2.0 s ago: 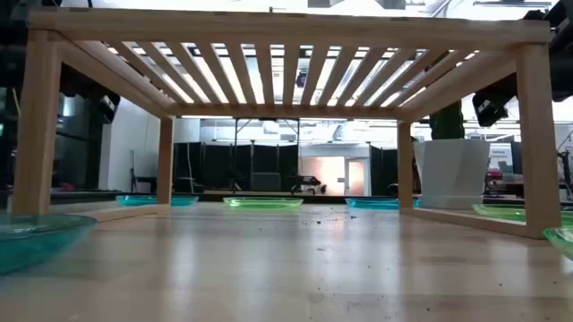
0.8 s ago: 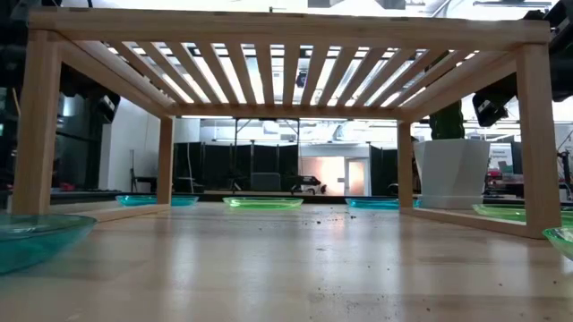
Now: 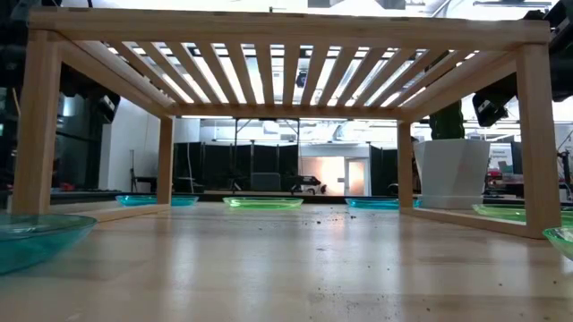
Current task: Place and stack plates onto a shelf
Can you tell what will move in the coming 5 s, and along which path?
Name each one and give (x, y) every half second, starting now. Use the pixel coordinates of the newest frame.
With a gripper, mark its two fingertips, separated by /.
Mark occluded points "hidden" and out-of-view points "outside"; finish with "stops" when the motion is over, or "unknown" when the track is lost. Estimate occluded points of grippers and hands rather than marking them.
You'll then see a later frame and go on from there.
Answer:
right gripper: (480, 124)/(487, 126) (480, 124)/(487, 126) (479, 122)/(487, 124) (476, 106)/(486, 109) (467, 79)/(480, 82) (477, 96)/(493, 99) (491, 124)/(510, 127) (501, 148)/(521, 152) (507, 168)/(526, 172) (517, 189)/(534, 192) (520, 206)/(537, 209)

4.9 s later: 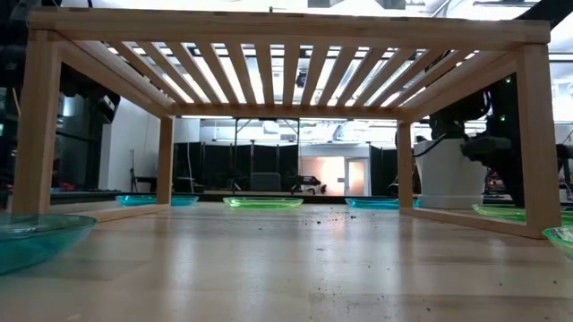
green translucent plate: (531, 214) (531, 214) (531, 214) (531, 214) (504, 207) (502, 210) stops
right gripper: (520, 206)/(537, 208) (518, 207)/(536, 210) (517, 207)/(534, 211) (517, 208)/(531, 212) (524, 207)/(531, 210) (526, 194)/(532, 196) (525, 143)/(531, 144) (520, 135)/(527, 136) (514, 137)/(522, 138) (516, 114)/(525, 115) (540, 87)/(548, 89)

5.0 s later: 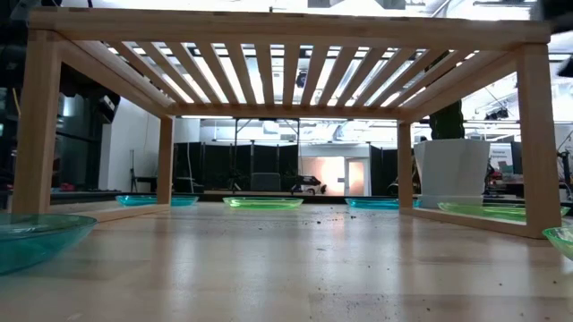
wooden slatted shelf: (286, 121) (286, 121) (279, 121) (273, 121) stops
right gripper: (540, 87)/(548, 89) (538, 119)/(545, 122) (535, 163)/(542, 165) (531, 200)/(539, 202) (525, 206)/(532, 208) (518, 212)/(525, 214) (511, 213)/(519, 215) (512, 204)/(520, 207) (521, 194)/(530, 198) (531, 184)/(540, 188) (529, 195)/(539, 202)

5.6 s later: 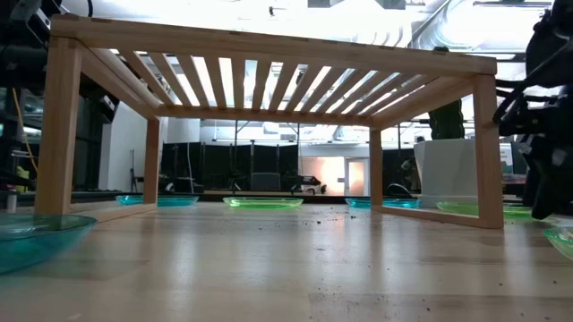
green translucent plate: (497, 210) (502, 210) (508, 210) (510, 210) (510, 210) (510, 210) (510, 210) (507, 210) (503, 210) (500, 210) (498, 209)
wooden slatted shelf: (269, 121) (269, 121) (269, 121) (269, 121) (269, 121) (269, 121) (269, 121) (266, 121) (262, 121) (258, 121) (255, 121)
right gripper: (526, 207)/(538, 219) (513, 188)/(522, 195) (500, 169)/(507, 171) (489, 140)/(494, 141) (499, 165)/(504, 167) (498, 198)/(504, 200) (501, 214)/(507, 216) (499, 216)/(506, 218) (493, 199)/(499, 201) (486, 178)/(491, 179) (487, 177)/(493, 178)

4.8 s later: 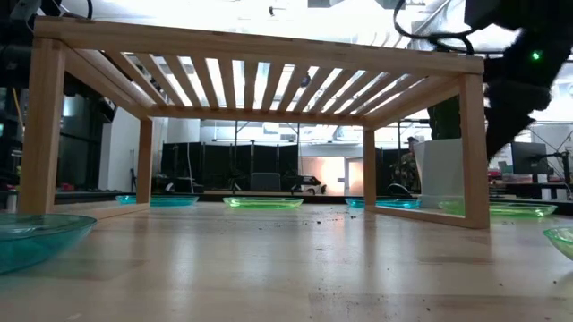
green translucent plate: (498, 209) (498, 209) (498, 209) (494, 209) (490, 209) (486, 208) (484, 208) (482, 208) (480, 208) (475, 209) (470, 210)
right gripper: (482, 165)/(486, 166) (486, 191)/(492, 192) (483, 215)/(489, 216) (476, 190)/(482, 192) (469, 165)/(475, 167) (461, 140)/(467, 142) (466, 161)/(473, 162) (470, 181)/(478, 182) (475, 201)/(483, 202) (480, 178)/(492, 182) (485, 156)/(500, 163)

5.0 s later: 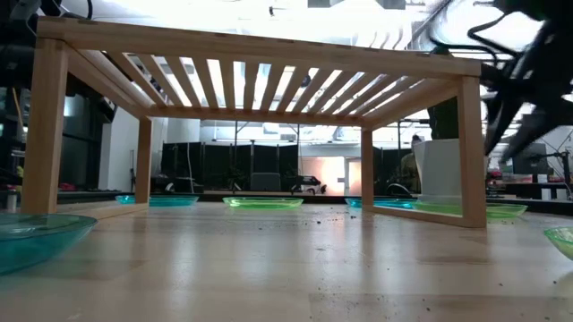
green translucent plate: (470, 210) (470, 210) (469, 210) (464, 210) (459, 209) (454, 197) (449, 143) (435, 90) (399, 50) (356, 51) (338, 69)
right gripper: (485, 156)/(500, 163) (504, 185)/(552, 198) (494, 200)/(533, 212) (496, 210)/(518, 218) (504, 206)/(512, 212) (500, 178)/(506, 182) (488, 122)/(495, 125) (472, 67)/(478, 69) (437, 27)/(442, 30) (389, 30)/(394, 34) (373, 49)/(378, 53)

